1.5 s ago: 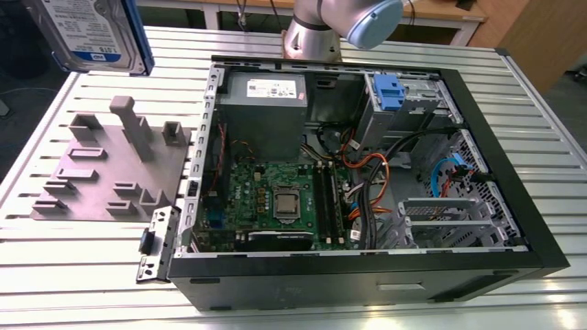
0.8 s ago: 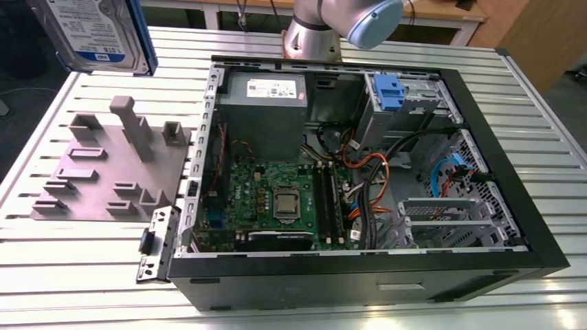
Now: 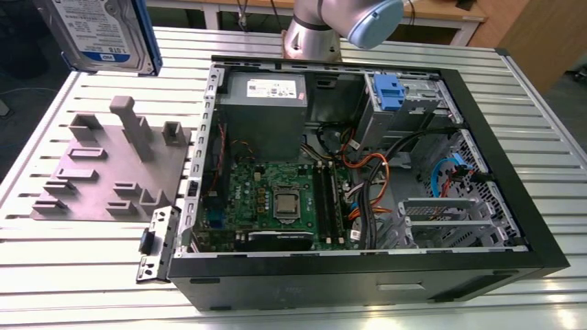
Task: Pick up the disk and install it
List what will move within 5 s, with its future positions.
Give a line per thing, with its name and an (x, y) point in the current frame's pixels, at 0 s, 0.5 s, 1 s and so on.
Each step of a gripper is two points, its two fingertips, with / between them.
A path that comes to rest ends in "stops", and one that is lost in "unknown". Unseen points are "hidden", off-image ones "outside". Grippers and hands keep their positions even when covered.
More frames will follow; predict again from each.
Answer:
hard disk in blue caddy: (100, 24) (102, 24) (105, 24) (107, 25) (110, 25) (111, 25) (113, 25) (114, 25) stops

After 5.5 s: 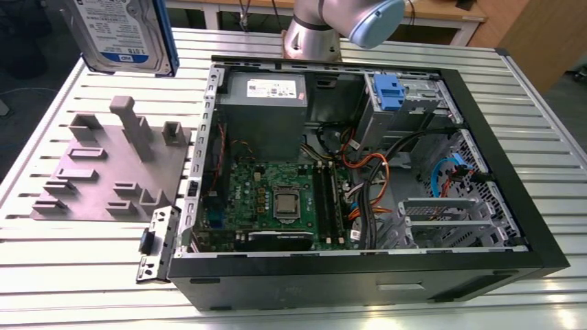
hard disk in blue caddy: (117, 26) (117, 26) (118, 27) (120, 29) (122, 30) (123, 31) (121, 34) (119, 38) (119, 39) stops
gripper: outside outside outside outside outside outside outside outside outside outside outside/(68, 0)

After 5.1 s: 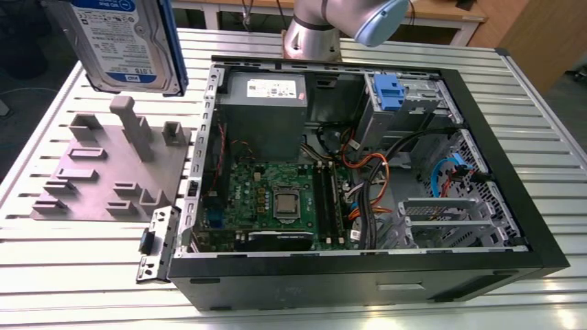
hard disk in blue caddy: (124, 40) (127, 40) (131, 40) (134, 40) (136, 40) (138, 41) (141, 41) (144, 42) (147, 42) stops
gripper: outside/(69, 0) outside/(73, 0) outside/(77, 1) outside/(80, 1) outside/(84, 1) outside/(84, 1) outside/(89, 2) outside/(92, 3) outside/(92, 5) outside/(101, 6) outside/(102, 6)

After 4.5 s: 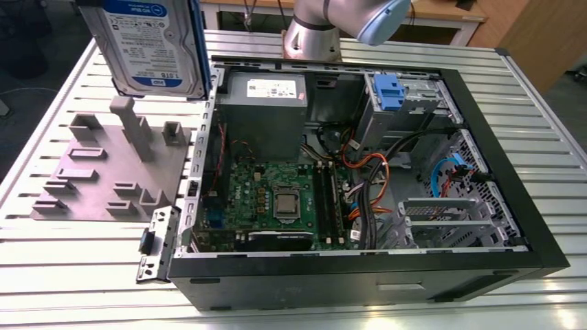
gripper: outside/(101, 6) outside/(102, 6) outside/(103, 6) outside/(103, 6) outside/(104, 6) outside/(105, 6) outside/(105, 6) outside/(105, 6) outside/(106, 6) outside/(111, 7) outside/(115, 7)

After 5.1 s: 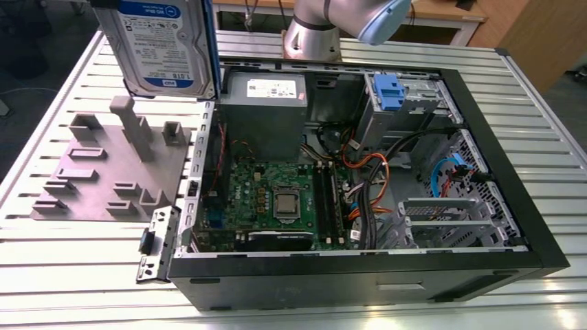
hard disk in blue caddy: (162, 44) (165, 44) (167, 45) (169, 45) (175, 45) (181, 45) (187, 46) (194, 46) (197, 47) (201, 47) (204, 48)
gripper: outside/(115, 7) outside/(117, 7) outside/(119, 8) outside/(123, 8) outside/(128, 8) outside/(135, 9) outside/(145, 10) outside/(153, 11) (164, 0)/(157, 14) (171, 2)/(164, 16) (173, 3)/(166, 16)

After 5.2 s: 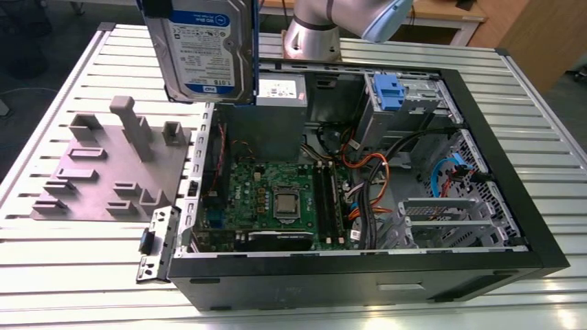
hard disk in blue caddy: (205, 49) (207, 49) (208, 49) (210, 49) (212, 49) (214, 49) (218, 49) (222, 50) (229, 50) (236, 50) (240, 51)
gripper: (173, 3)/(166, 16) (175, 3)/(168, 16) (176, 3)/(170, 17) (178, 3)/(171, 17) (180, 4)/(174, 17) (182, 4)/(176, 17) (186, 4)/(180, 18) (191, 5)/(186, 18) (200, 6)/(195, 19) (206, 7)/(201, 20) (210, 8)/(206, 21)

